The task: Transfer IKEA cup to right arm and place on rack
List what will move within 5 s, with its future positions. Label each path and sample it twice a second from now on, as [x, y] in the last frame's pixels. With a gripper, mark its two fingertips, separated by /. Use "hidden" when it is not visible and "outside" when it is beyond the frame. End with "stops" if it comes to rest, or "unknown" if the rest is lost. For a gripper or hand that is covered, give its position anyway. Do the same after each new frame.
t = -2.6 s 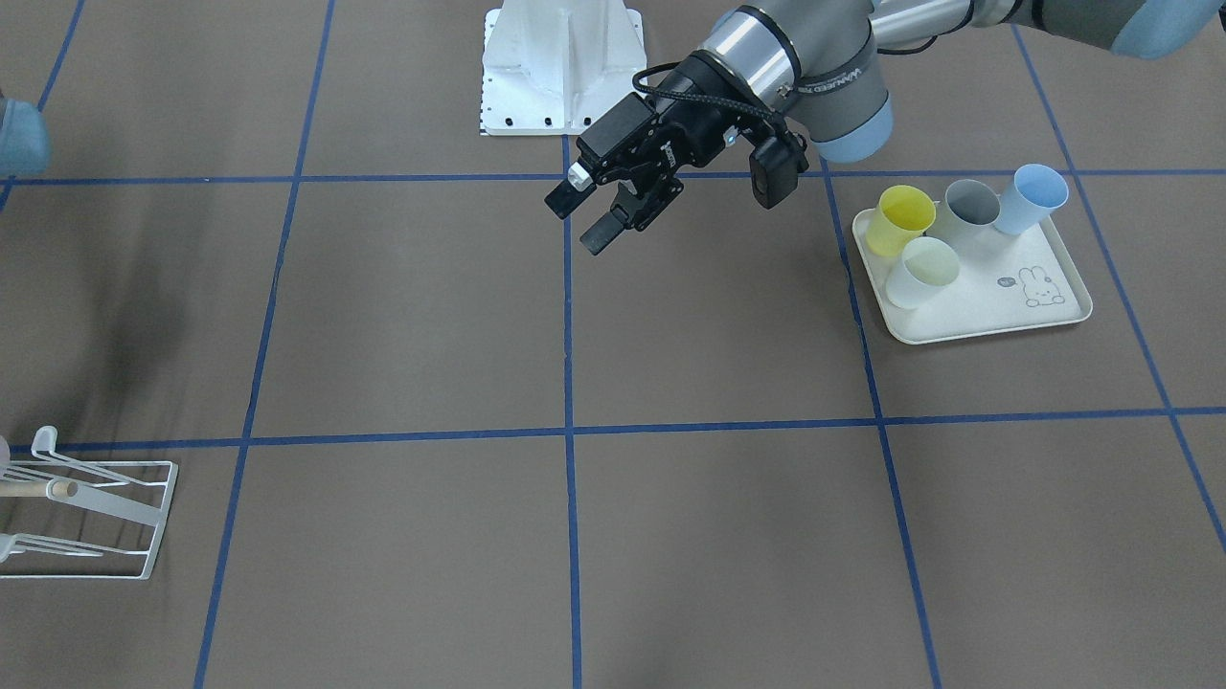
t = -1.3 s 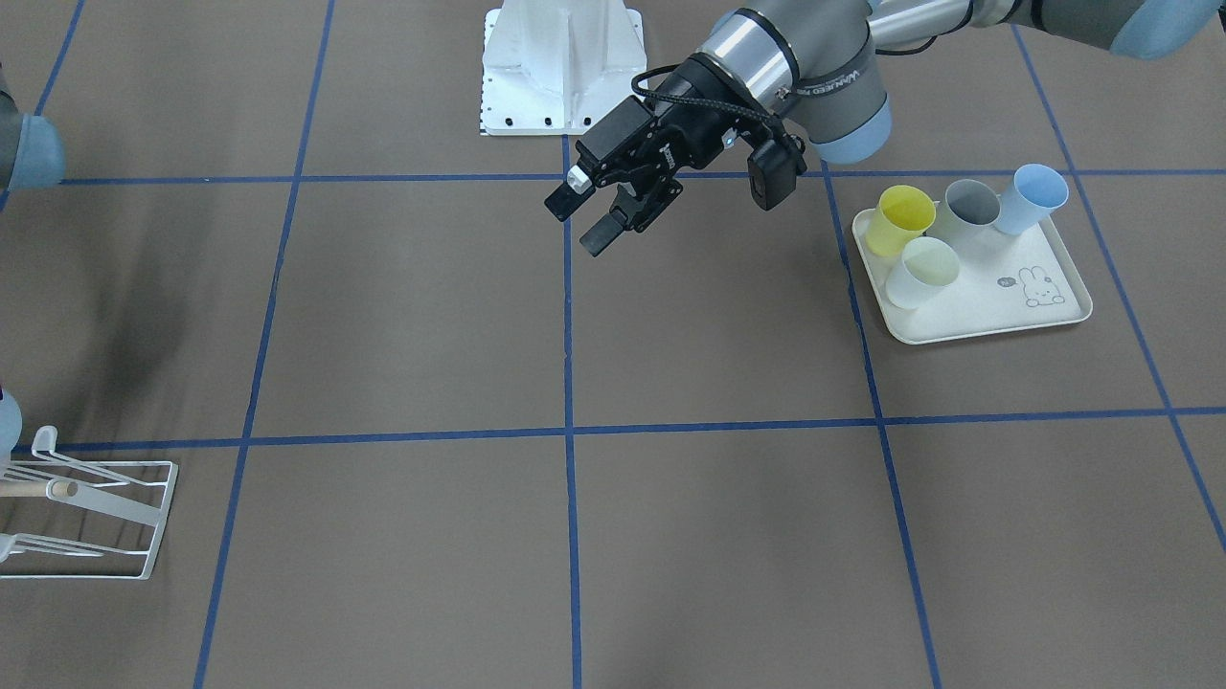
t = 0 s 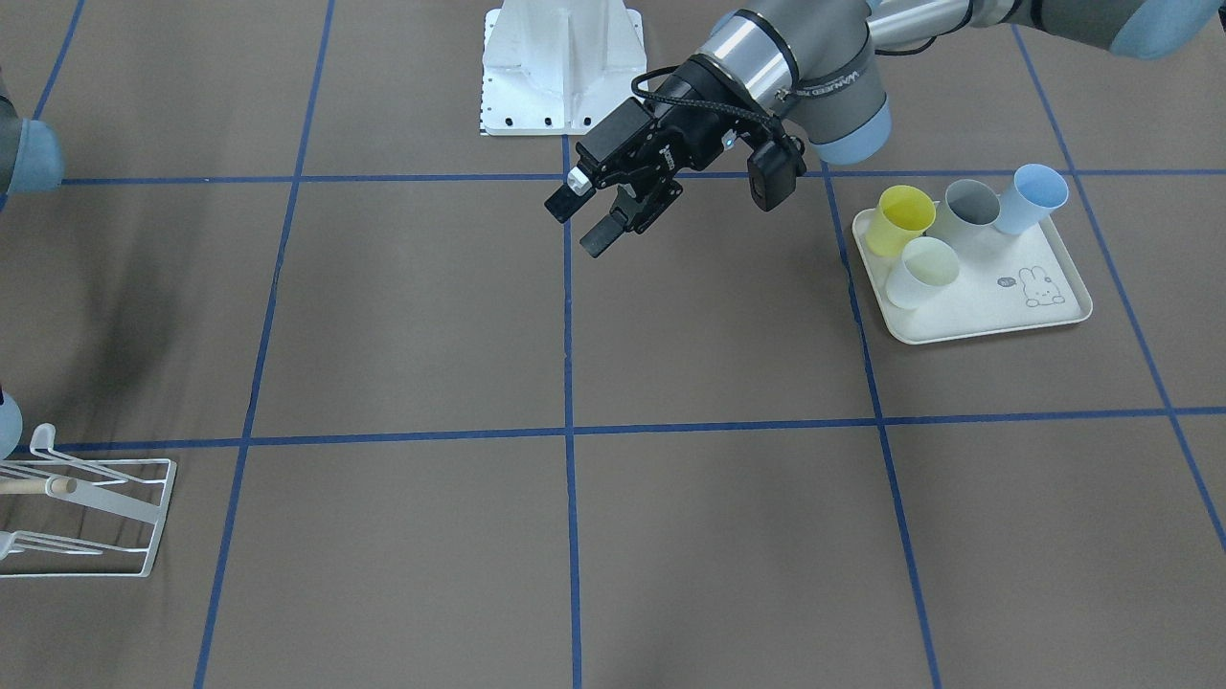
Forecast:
pale blue cup: [0, 423] [14, 434] [29, 444] stops
robot's left gripper: [586, 251]/[554, 217] [587, 252]/[555, 218] [614, 234]/[579, 198] [741, 235]/[689, 205] [837, 248]/[776, 228] [937, 255]/[870, 235] [997, 277]/[929, 255] [1008, 292]/[942, 272] [1005, 294]/[939, 274] [991, 292]/[928, 271] [973, 290]/[933, 277]
robot's right gripper: outside outside [5, 416]/outside [58, 340]/outside [178, 308]/[108, 333] [283, 286]/[223, 311] [312, 277]/[254, 302] [321, 275]/[263, 300] stops

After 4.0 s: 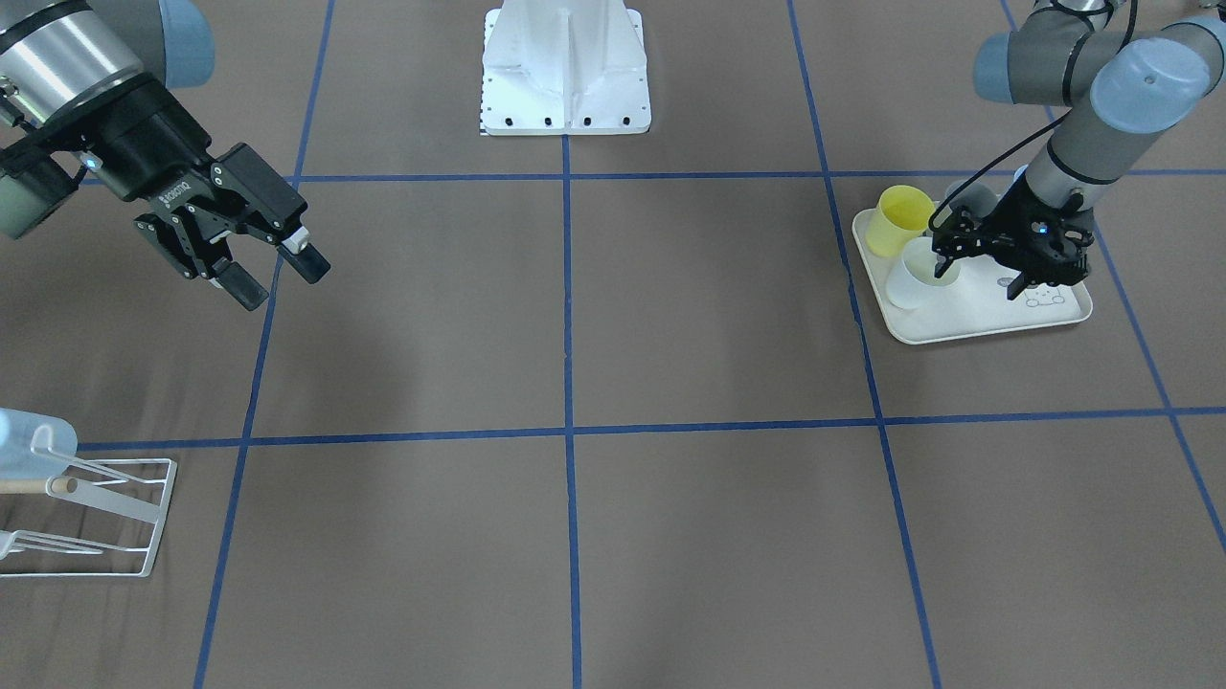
white cup: [923, 272] [923, 272] [924, 272] [949, 280] [973, 288] [950, 301] [870, 320] [791, 338] [715, 328] [644, 264] [575, 206]
robot's left gripper: [1005, 294]/[939, 274] [992, 292]/[929, 271] [974, 291]/[932, 277] [955, 286]/[941, 281] [972, 281]/[971, 281] [1021, 309]/[1019, 309] [951, 331]/[950, 331] [838, 350]/[837, 350] [722, 313]/[723, 313] [630, 232]/[631, 232] [577, 205]/[578, 205]
robot's right gripper: [322, 276]/[264, 302] [322, 278]/[264, 304] [322, 277]/[264, 303] [322, 276]/[264, 302] [322, 275]/[265, 302] [325, 273]/[269, 300] [334, 268]/[279, 297] [348, 262]/[297, 294] [412, 250]/[381, 292] [456, 211]/[445, 263] [463, 208]/[454, 259]

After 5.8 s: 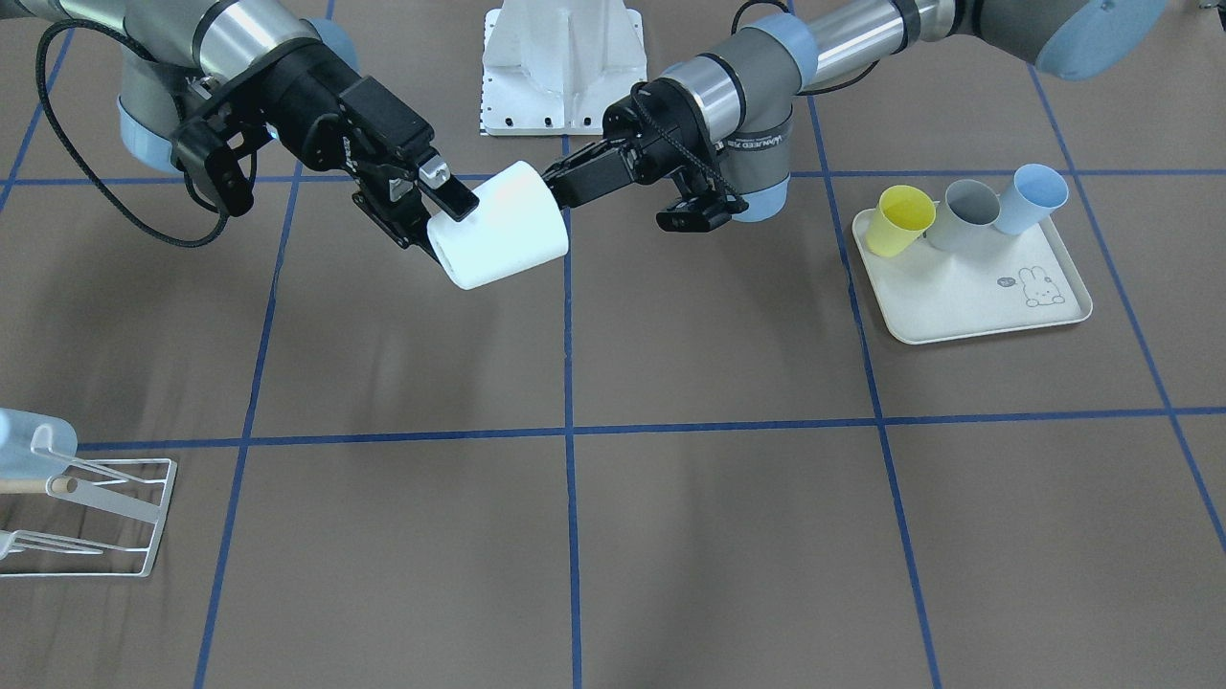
white cup: [498, 226] [479, 214] [471, 209] [464, 206] [458, 213] [394, 244] [266, 305] [138, 365] [43, 407] [19, 414] [36, 415]
robot's left gripper: [507, 222]/[508, 222] [491, 211]/[492, 211] [476, 201]/[477, 201] [477, 201]/[477, 201] [480, 200]/[485, 199] [485, 198]/[515, 182] [511, 235]/[518, 200] [557, 281]/[532, 252] [588, 276]/[559, 247] stops
robot's right gripper: [470, 213]/[460, 262] [470, 219]/[460, 267] [470, 221]/[459, 268] [470, 222]/[461, 267] [470, 241]/[462, 273] [436, 263]/[427, 297] [344, 349]/[314, 374] [155, 411]/[97, 421] [40, 442]/outside [13, 448]/outside [43, 449]/outside

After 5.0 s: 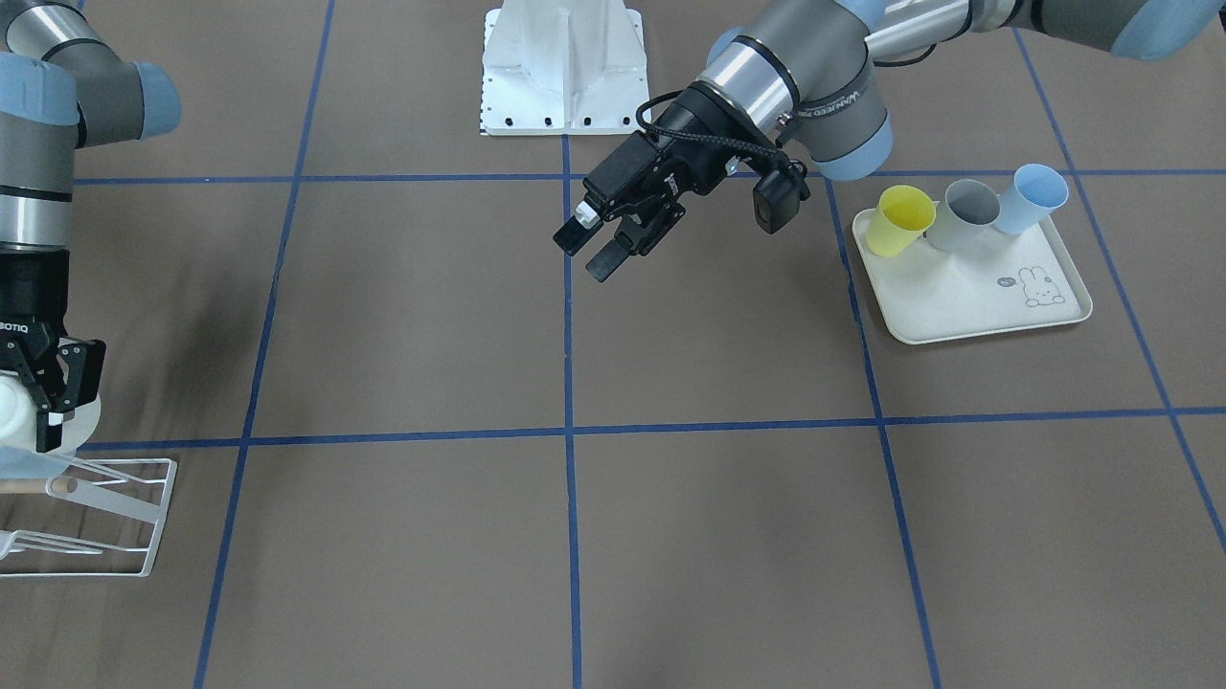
white cup: [36, 415] [37, 415] [38, 415] [35, 415] [31, 417] [31, 421] [44, 429] [67, 439] stops
robot's left gripper: [592, 277]/[563, 250] [591, 279]/[562, 253] [590, 279]/[561, 253] [589, 278]/[560, 254] [589, 280]/[560, 256] [590, 280]/[561, 257] [589, 280]/[561, 256] [593, 280]/[564, 257] [626, 259]/[586, 234] [778, 226]/[726, 201] [920, 201]/[862, 177]
robot's right gripper: [42, 449]/outside [46, 450]/outside [46, 449]/outside [42, 450]/outside [40, 452]/outside [40, 457]/outside [46, 460]/outside [69, 452]/outside [85, 406]/outside [159, 314]/[58, 324] [278, 246]/[189, 274]

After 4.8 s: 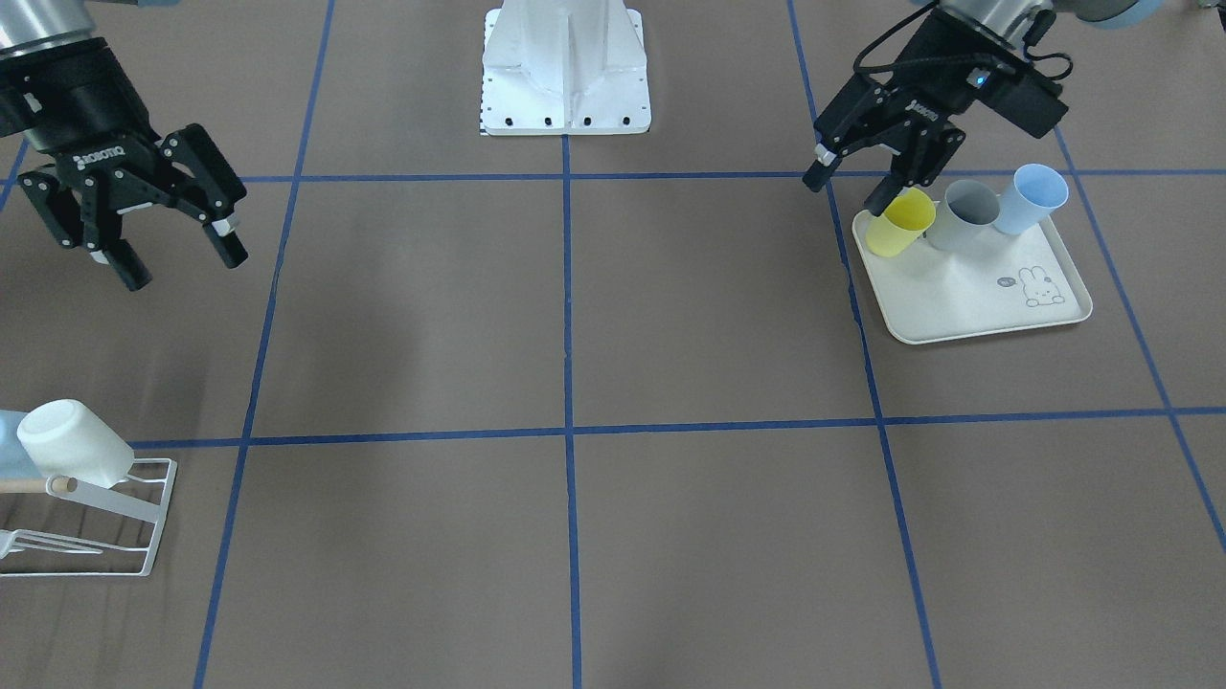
robot's left gripper: [870, 213]/[813, 190] [997, 190]/[932, 161] [1062, 190]/[987, 159] [1138, 179]/[1056, 146] [1170, 181]/[1085, 151] [1190, 173]/[1105, 147] [1197, 177]/[1117, 158] [1197, 197]/[1122, 181] [1150, 205]/[1082, 188] [1135, 204]/[1071, 186] [1116, 203]/[1055, 184]
robot's right gripper: [237, 265]/[147, 286] [310, 212]/[219, 251] [257, 157]/[167, 202] [255, 153]/[168, 198] [268, 142]/[183, 190] [328, 168]/[244, 212] [415, 189]/[338, 225] [487, 200]/[411, 232] [523, 201]/[445, 235] [536, 194]/[458, 230] [542, 190]/[463, 226]

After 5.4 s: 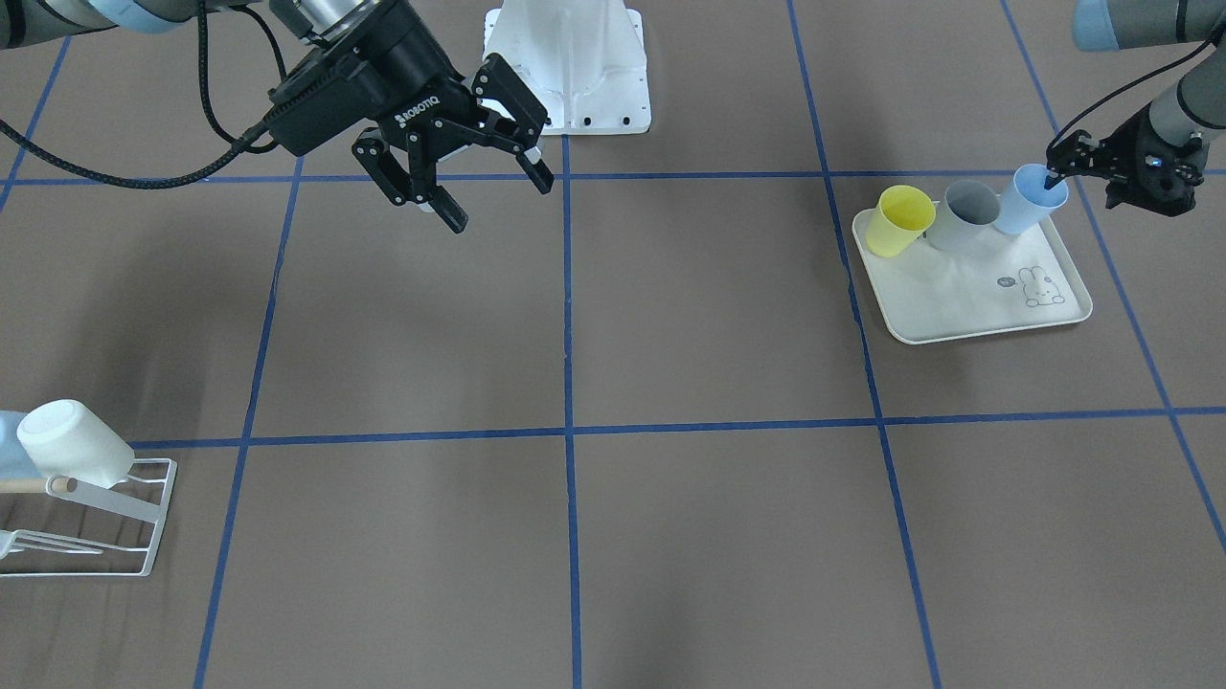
light blue cup: [1031, 199] [1031, 199] [1031, 199] [1067, 237] [1116, 289] [1165, 340] [1098, 394] [964, 427] [849, 371] [735, 316] [724, 288]
robot's left gripper: [1106, 202]/[1049, 184] [1086, 200]/[1038, 183] [1073, 199]/[1045, 189] [1055, 195]/[1053, 194] [1076, 206]/[1075, 206] [1191, 294]/[1189, 294] [1180, 407]/[1178, 407] [977, 407]/[975, 407] [863, 358]/[863, 357] [752, 303]/[751, 302] [737, 278]/[738, 278]
robot's right gripper: [544, 188]/[465, 225] [546, 186]/[468, 223] [548, 185]/[469, 223] [548, 185]/[470, 222] [551, 182]/[472, 220] [552, 176]/[473, 216] [552, 172]/[472, 213] [555, 180]/[478, 220] [581, 187]/[519, 234] [585, 180]/[534, 233] [586, 186]/[550, 243]

